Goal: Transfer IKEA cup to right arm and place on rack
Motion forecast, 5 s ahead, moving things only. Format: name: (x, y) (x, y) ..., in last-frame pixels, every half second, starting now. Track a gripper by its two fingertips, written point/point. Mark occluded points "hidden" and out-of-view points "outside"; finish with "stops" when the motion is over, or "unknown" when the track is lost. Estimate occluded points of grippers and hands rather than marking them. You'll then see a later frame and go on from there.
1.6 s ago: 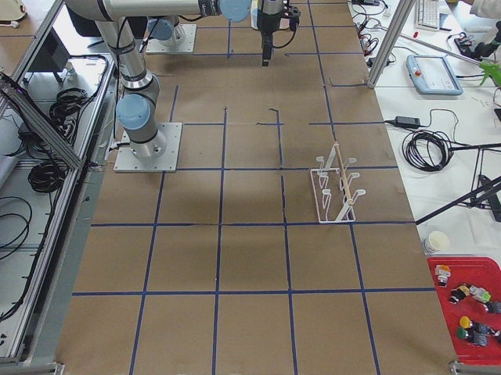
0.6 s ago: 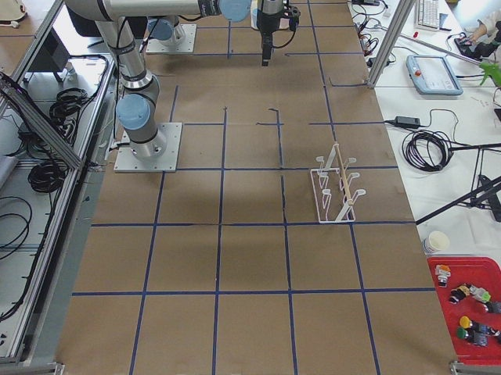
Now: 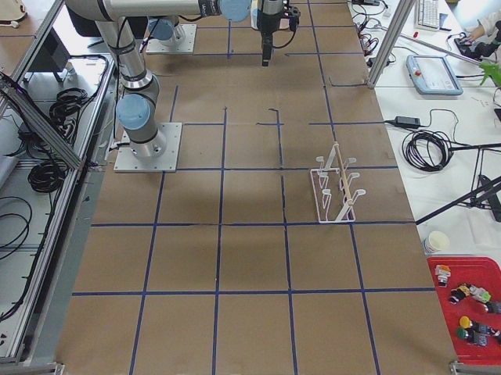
robot's left gripper: outside outside outside outside outside outside/(293, 1) (288, 6)/(289, 14) (284, 13)/(285, 22) (283, 16)/(284, 24) (284, 17)/(285, 24) (283, 20)/(283, 21)

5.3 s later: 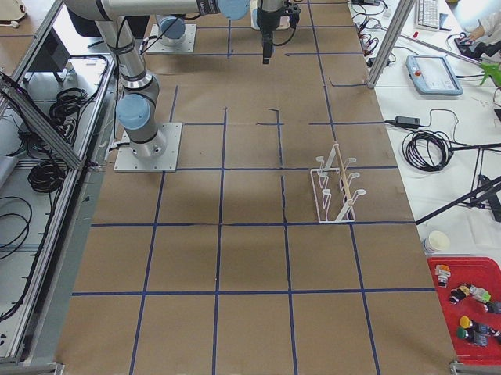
pale pink cup: hidden hidden hidden hidden hidden hidden hidden (313, 19) (304, 17) (295, 15) (290, 14)
robot's left gripper: (282, 17)/(282, 17) (282, 13)/(282, 13) (286, 3)/(286, 4) outside outside outside (315, 12)/(315, 12) (305, 25)/(305, 26) (291, 21)/(290, 21) (282, 16)/(282, 16) (281, 16)/(281, 16)
robot's right gripper: (265, 48)/(266, 64) (266, 49)/(266, 65) (271, 52)/(271, 67) (293, 36)/(295, 54) (303, 16)/(304, 39) (305, 13)/(298, 38) (302, 15)/(295, 39) (302, 19)/(295, 43) (308, 16)/(301, 39) (306, 16)/(299, 38) (300, 26)/(294, 47)

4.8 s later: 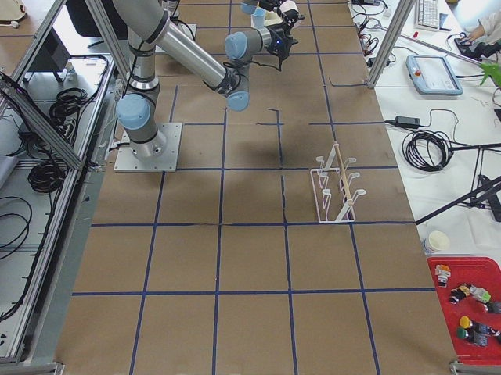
robot's right gripper: (301, 22)/(295, 43) (299, 26)/(293, 46) (297, 23)/(291, 43) (296, 22)/(290, 42) (297, 18)/(291, 38) (298, 17)/(291, 36) (300, 14)/(293, 34) (299, 12)/(293, 31) (300, 13)/(294, 33) (302, 14)/(297, 28) (302, 13)/(297, 27)

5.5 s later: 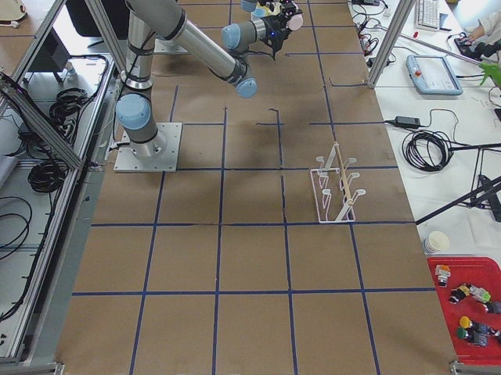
pale pink cup: (294, 20) (303, 24) (313, 30) (321, 49) (328, 74) (339, 96) (351, 115) (362, 134) (360, 140) (358, 146) (357, 150)
robot's left gripper: (293, 10)/(274, 11) outside outside (309, 2)/(305, 4) (305, 2)/(306, 7) (286, 0)/(289, 7) outside outside stops
robot's right gripper: (302, 13)/(297, 27) (308, 12)/(304, 27) (321, 21)/(321, 39) (326, 40)/(331, 56) (335, 75)/(342, 89) (346, 106)/(353, 119) (358, 122)/(366, 135) (366, 127)/(375, 140) (366, 135)/(376, 149) (361, 139)/(370, 153) (359, 143)/(367, 157)

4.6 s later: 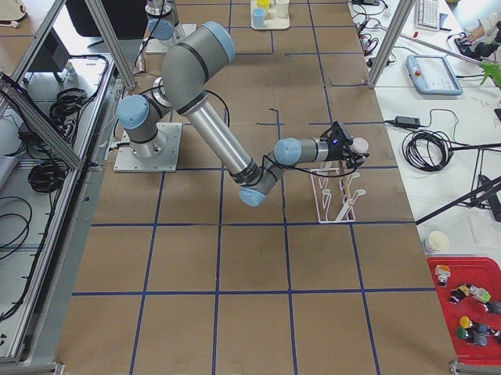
pale pink cup: (358, 148) (356, 150) (351, 161) (349, 166) stops
robot's left gripper: outside outside outside outside outside outside outside outside outside outside/(258, 4) (257, 8)/(258, 16)
robot's right gripper: (360, 140)/(369, 154) (359, 144)/(367, 158) (356, 141)/(367, 161) (358, 138)/(369, 158) (361, 127)/(373, 147) (358, 112)/(369, 134) (348, 75)/(359, 96) (334, 36)/(348, 54) (330, 12)/(338, 35) (327, 13)/(328, 38) (325, 11)/(323, 36)

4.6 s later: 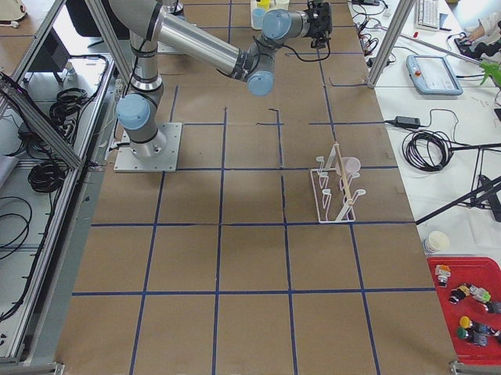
robot's left gripper: outside/(258, 6) (257, 11)/(258, 18) (256, 17)/(257, 24) (256, 20)/(256, 24) (256, 17)/(256, 17) (261, 7)/(261, 7) outside outside outside outside (305, 2)/(305, 2)
robot's right gripper: (325, 14)/(325, 40) (325, 11)/(323, 36) (322, 9)/(321, 34) (321, 8)/(319, 33) (321, 8)/(320, 33) (321, 7)/(320, 32) (321, 7)/(320, 32) (321, 7)/(320, 32) (321, 7)/(320, 32) (321, 3)/(318, 27) (324, 6)/(320, 29)

